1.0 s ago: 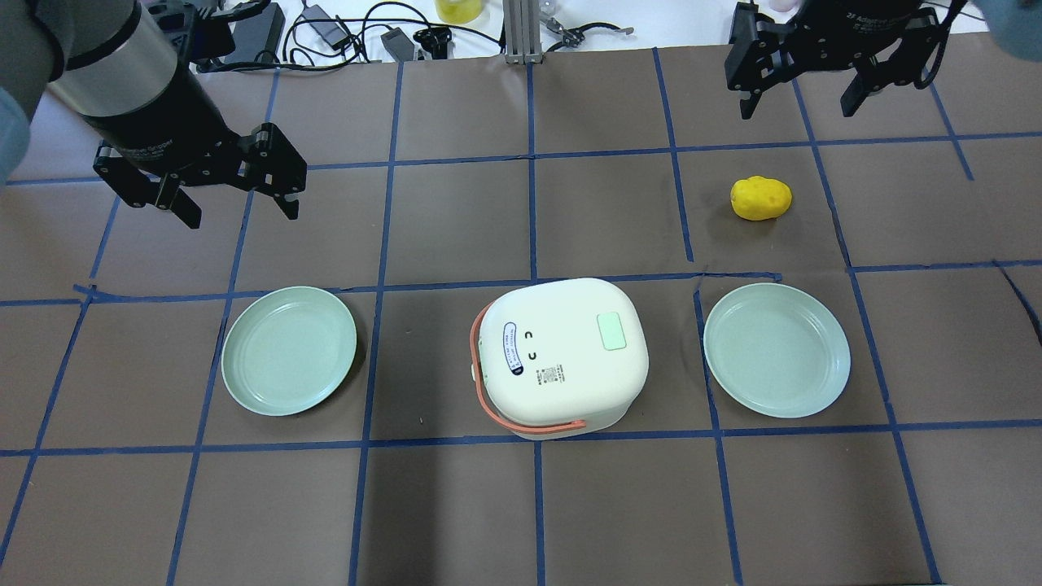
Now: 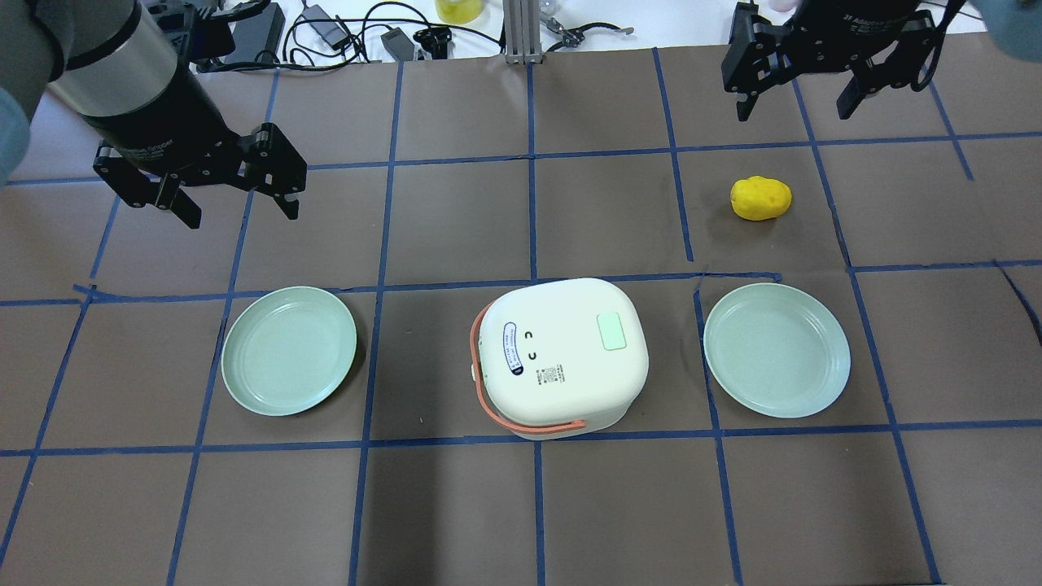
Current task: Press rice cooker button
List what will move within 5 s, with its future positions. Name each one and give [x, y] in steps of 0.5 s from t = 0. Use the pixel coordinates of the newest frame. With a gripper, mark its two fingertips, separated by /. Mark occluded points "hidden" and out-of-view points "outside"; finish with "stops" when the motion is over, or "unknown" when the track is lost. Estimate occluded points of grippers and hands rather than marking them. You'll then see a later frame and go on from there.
robot's right gripper: [745, 112]/[839, 111] [744, 116]/[837, 114] [739, 146]/[813, 145] [691, 238]/[697, 238] [635, 309]/[635, 309] [619, 327]/[619, 327] [615, 333]/[615, 333] [603, 298]/[632, 295] [656, 182]/[742, 184] [715, 130]/[808, 128] [717, 121]/[810, 119]

